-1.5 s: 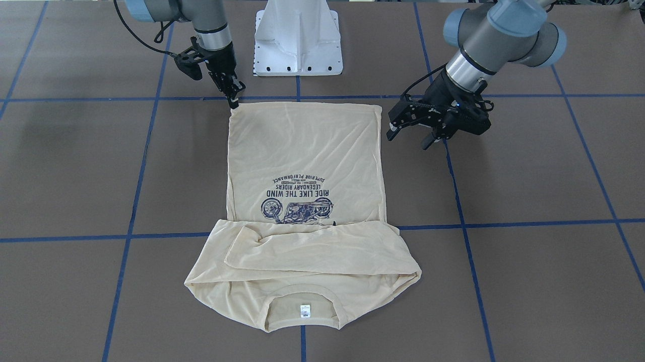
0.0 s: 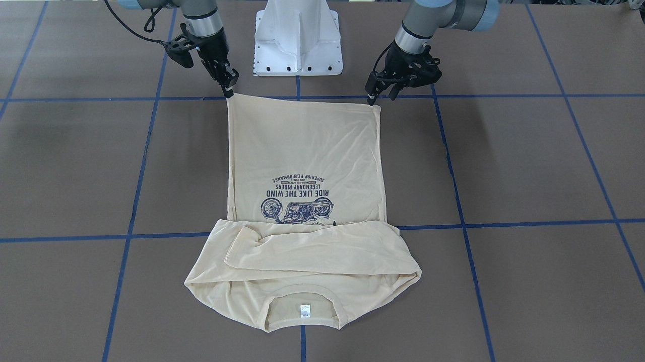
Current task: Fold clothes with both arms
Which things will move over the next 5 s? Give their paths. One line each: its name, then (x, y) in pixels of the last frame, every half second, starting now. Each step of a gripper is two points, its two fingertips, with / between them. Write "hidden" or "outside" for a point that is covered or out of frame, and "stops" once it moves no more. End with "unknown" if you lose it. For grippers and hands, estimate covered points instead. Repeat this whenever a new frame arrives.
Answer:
cream printed shirt: (304, 216) (304, 216) (304, 216) (304, 216) (304, 216) (304, 216) (304, 216) (304, 216) (304, 215) (303, 209) (302, 199)
robot's left gripper: (390, 100)/(370, 105) (389, 104)/(370, 108) (385, 107)/(370, 111) (384, 109)/(371, 112) (384, 109)/(372, 113) (382, 110)/(373, 112) (382, 110)/(374, 112) (380, 110)/(374, 112) (377, 110)/(377, 110) (373, 96)/(373, 96) (371, 74)/(370, 75)
robot's right gripper: (230, 98)/(230, 98) (230, 97)/(230, 97) (230, 97)/(230, 97) (230, 97)/(230, 97) (231, 97)/(231, 97) (231, 96)/(231, 96) (233, 95)/(233, 95) (233, 95)/(233, 95) (232, 95)/(232, 95) (229, 92)/(229, 92) (223, 76)/(223, 76)

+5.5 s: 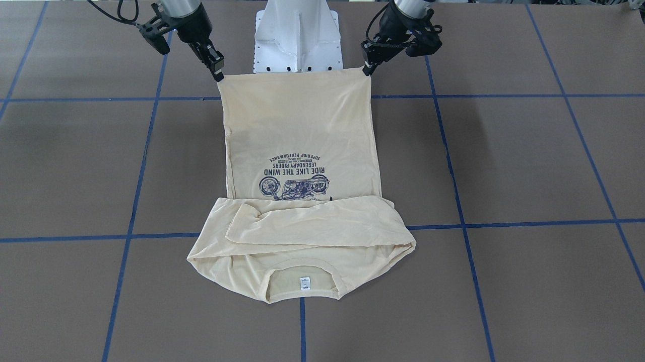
cream printed shirt: (300, 189) (301, 205) (301, 222) (303, 229) (303, 232) stops
robot's left gripper: (366, 76)/(366, 76) (383, 126)/(382, 126) (401, 155)/(401, 155) (410, 195)/(409, 195) (410, 229)/(410, 229) (407, 252)/(406, 252) (410, 263)/(410, 264) (418, 269)/(415, 271) (432, 275)/(424, 280) (435, 254)/(427, 258) (442, 244)/(433, 248)
robot's right gripper: (221, 81)/(220, 81) (210, 121)/(210, 121) (190, 161)/(190, 161) (191, 210)/(191, 210) (190, 247)/(190, 247) (197, 266)/(197, 266) (200, 277)/(200, 277) (213, 289)/(199, 273) (216, 276)/(200, 258) (222, 211)/(205, 195) (237, 183)/(221, 167)

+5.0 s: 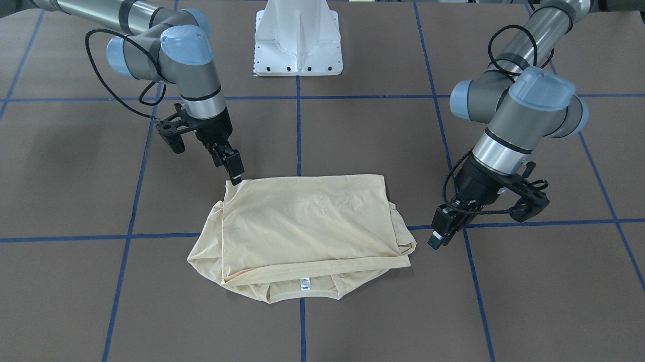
cream printed shirt: (303, 235) (303, 235) (303, 235) (303, 235) (292, 218) (281, 199) (274, 184) (272, 173) (270, 161) stops
robot's left gripper: (441, 244)/(432, 248) (447, 245)/(438, 249) (448, 244)/(439, 248) (449, 244)/(440, 247) (450, 243)/(442, 247) (445, 239)/(437, 242) (425, 208)/(416, 209) (394, 175)/(382, 177) (371, 145)/(358, 148) (367, 145)/(355, 146) (368, 161)/(356, 160)
robot's right gripper: (237, 184)/(220, 167) (233, 187)/(220, 172) (232, 193)/(220, 177) (234, 192)/(223, 178) (230, 184)/(229, 183) (222, 150)/(222, 150) (237, 78)/(236, 78) (236, 63)/(226, 53) (213, 108)/(193, 86) (174, 182)/(154, 157) (167, 195)/(146, 170)

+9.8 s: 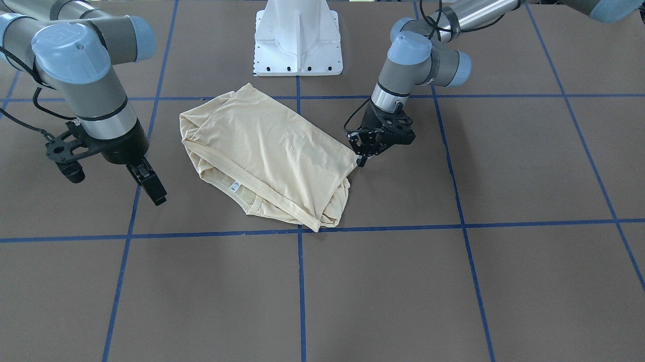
cream printed shirt: (269, 158) (273, 160) (278, 164) (294, 184) (305, 198) (309, 205) stops
robot's left gripper: (359, 166)/(359, 166) (359, 164)/(359, 164) (374, 182)/(374, 182) (381, 225)/(380, 225) (376, 280)/(376, 280) (385, 290)/(377, 290) (416, 240)/(394, 237) (426, 224)/(404, 221) (424, 223)/(402, 220) stops
robot's right gripper: (161, 202)/(141, 176) (161, 202)/(141, 176) (161, 203)/(141, 176) (158, 204)/(138, 177) (155, 205)/(136, 178) (165, 202)/(145, 176) (231, 174)/(212, 152) (272, 146)/(257, 128) (279, 138)/(265, 121) (278, 143)/(263, 126) (277, 146)/(263, 129)

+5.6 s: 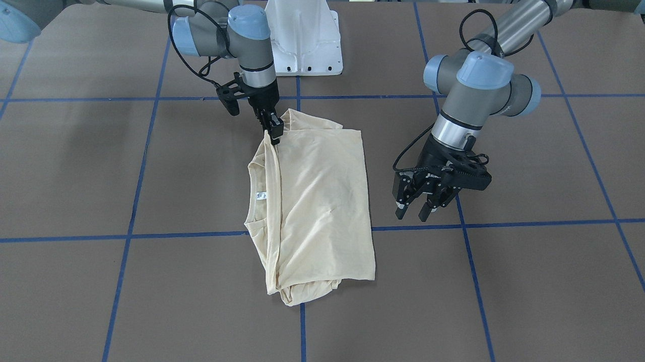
cream printed shirt: (310, 206) (310, 206) (310, 206) (310, 205) (310, 205) (310, 205) (310, 204) (310, 204) (308, 194) (305, 181) (302, 169)
robot's left gripper: (421, 220)/(399, 218) (421, 219)/(399, 217) (412, 200)/(393, 198) (378, 141)/(364, 142) (367, 126)/(355, 131) (361, 128)/(350, 132) (359, 131)/(348, 135) (354, 134)/(354, 134) (348, 116)/(348, 116) (339, 75)/(339, 75) (344, 96)/(344, 96)
robot's right gripper: (275, 145)/(269, 136) (273, 140)/(273, 139) (273, 135)/(273, 135) (271, 133)/(271, 133) (271, 132)/(271, 132) (271, 132)/(270, 131) (270, 132)/(270, 131) (271, 131)/(270, 131) (265, 123)/(264, 122) (255, 94)/(254, 93) (247, 111)/(247, 110)

